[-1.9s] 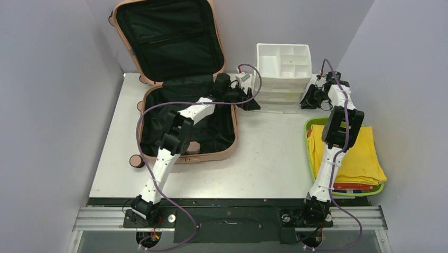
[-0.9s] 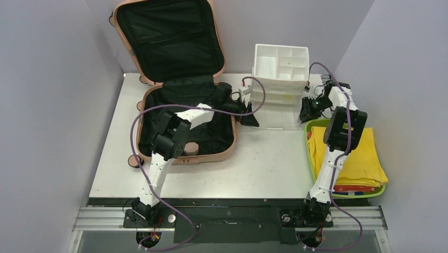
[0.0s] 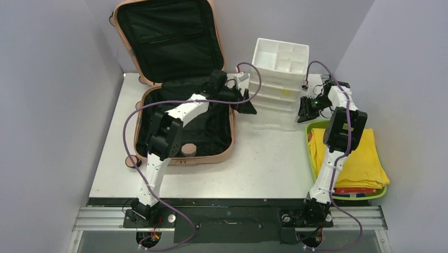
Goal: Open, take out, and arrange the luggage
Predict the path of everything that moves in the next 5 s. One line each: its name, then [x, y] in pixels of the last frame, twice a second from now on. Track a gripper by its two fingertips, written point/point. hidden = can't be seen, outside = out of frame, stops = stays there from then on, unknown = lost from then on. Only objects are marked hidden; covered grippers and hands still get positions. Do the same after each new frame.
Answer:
left gripper: [256, 113]/[253, 109] [252, 113]/[249, 108] [233, 109]/[230, 105] [188, 124]/[184, 119] [173, 138]/[170, 131] [177, 136]/[171, 129] [181, 133]/[173, 127] [184, 135]/[174, 129] [186, 155]/[176, 149] [176, 141]/[163, 135] [177, 140]/[165, 135]
right gripper: [298, 122]/[299, 117] [301, 112]/[303, 107] [294, 118]/[292, 105] [278, 137]/[268, 128] [276, 130]/[265, 122] [280, 124]/[267, 114] [285, 118]/[269, 106] [289, 116]/[271, 102] [293, 135]/[275, 120] [288, 130]/[270, 116] [279, 119]/[262, 105]

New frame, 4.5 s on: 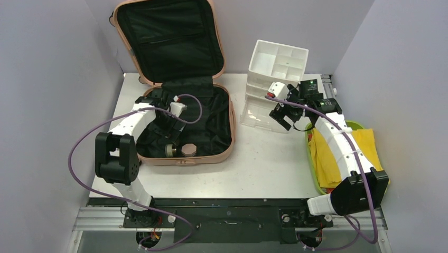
gold-lidded jar: [171, 150] [172, 146] [174, 141] [177, 135] [186, 124] [196, 112] [201, 110] [202, 110] [202, 110] [207, 110] [242, 104]
left gripper: [176, 140]/[162, 134] [177, 140]/[165, 135] [178, 139]/[168, 136] [180, 137]/[173, 134] [188, 127]/[183, 122] [196, 118]/[194, 109] [200, 115]/[198, 106] [201, 116]/[200, 106] [202, 116]/[200, 106] [199, 116]/[197, 106] [182, 112]/[178, 105]
right gripper: [288, 130]/[270, 115] [279, 119]/[262, 104] [270, 108]/[254, 93] [261, 101]/[245, 87] [250, 115]/[235, 103] [239, 129]/[226, 119] [228, 122]/[216, 113] [216, 118]/[207, 108] [208, 118]/[201, 106] [211, 117]/[205, 106] [248, 111]/[238, 103]

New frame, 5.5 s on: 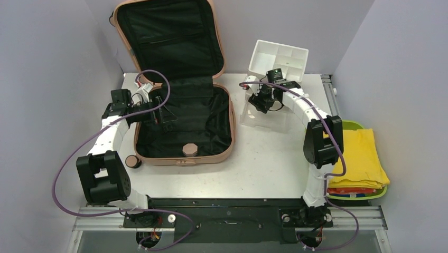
pink octagonal compact: [190, 150] [190, 150] [190, 150] [190, 150] [187, 153] [184, 153] [179, 150] [179, 150] [179, 150] [181, 147] [183, 129]
left gripper: [176, 120]/[171, 112] [176, 124]/[171, 117] [195, 134]/[186, 131] [208, 142]/[198, 137] [198, 153]/[192, 145] [194, 148]/[187, 140] [189, 134]/[180, 127] [184, 144]/[173, 138] [184, 151]/[173, 144] [186, 150]/[176, 143] [189, 131]/[178, 126]
right gripper: [263, 113]/[250, 103] [260, 114]/[246, 104] [265, 115]/[248, 103] [299, 124]/[277, 112] [290, 119]/[271, 107] [289, 114]/[270, 101] [287, 112]/[269, 98] [285, 111]/[267, 96] [285, 110]/[267, 96] [284, 110]/[266, 94] [281, 109]/[264, 92]

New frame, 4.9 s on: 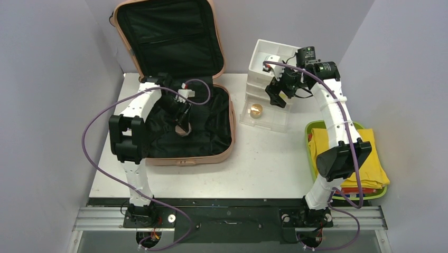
left gripper: [188, 131]/[178, 126] [192, 128]/[181, 123] [195, 126]/[184, 121] [186, 116]/[175, 112] [155, 109]/[149, 102] [147, 109]/[141, 102] [147, 111]/[141, 104] [147, 113]/[141, 106] [148, 113]/[142, 106] [149, 114]/[142, 107] [151, 123]/[145, 116]
right gripper: [283, 108]/[266, 91] [270, 115]/[253, 101] [255, 124]/[239, 110] [229, 118]/[216, 107] [203, 119]/[191, 110] [197, 122]/[185, 116] [197, 125]/[184, 123] [198, 127]/[184, 128] [196, 130]/[184, 132] [198, 129]/[188, 131] [235, 110]/[225, 113]

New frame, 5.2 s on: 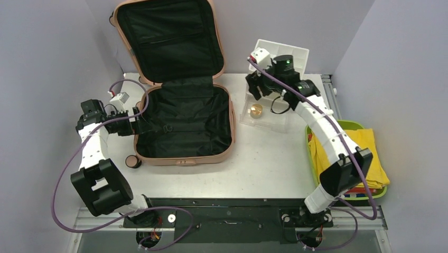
white drawer organizer: [276, 77] [276, 77] [276, 77] [276, 77] [276, 77] [276, 77] [276, 76] [277, 73] [278, 69] stops
clear plastic drawer: [265, 115] [265, 115] [265, 115] [265, 115] [265, 115] [265, 115] [266, 114] [267, 110] [269, 104] [270, 99] [272, 95]
gold-lidded jar: [256, 110] [256, 110] [256, 110] [256, 110] [256, 110] [256, 110] [257, 109] [258, 105] [260, 99] hidden hidden
pink octagonal compact: hidden hidden hidden hidden [276, 117] hidden [276, 115] [276, 111] [277, 105] hidden hidden
right gripper: [265, 96]/[255, 99] [281, 116]/[272, 119] [279, 116]/[270, 119] [276, 119]/[266, 122] [282, 116]/[271, 120] [269, 132]/[260, 131] [255, 133]/[250, 131] [253, 126]/[248, 124] [253, 120]/[248, 118] [254, 114]/[249, 111] [254, 108]/[249, 105]

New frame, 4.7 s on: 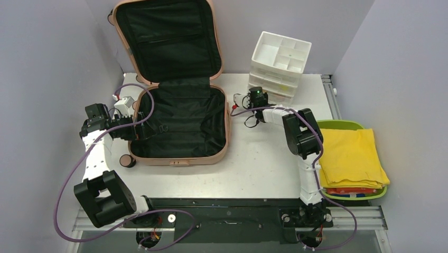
white drawer organizer: [279, 68] [279, 68] [279, 68] [279, 68] [279, 68] [279, 68] [279, 68] [279, 68] [281, 73] [282, 85] [280, 92]
clear plastic drawer: [272, 96] [272, 94] [272, 94] [272, 94] [272, 94] [272, 94] [272, 94] [273, 94] [275, 97] [277, 109] [275, 115]
right gripper: [254, 110]/[249, 107] [254, 107]/[249, 104] [260, 86]/[253, 78] [266, 68]/[257, 56] [273, 66]/[262, 57] [279, 64]/[268, 58] [284, 63]/[273, 59] [284, 63]/[274, 60] [285, 68]/[276, 66] [288, 80]/[279, 79] [287, 87]/[278, 86]

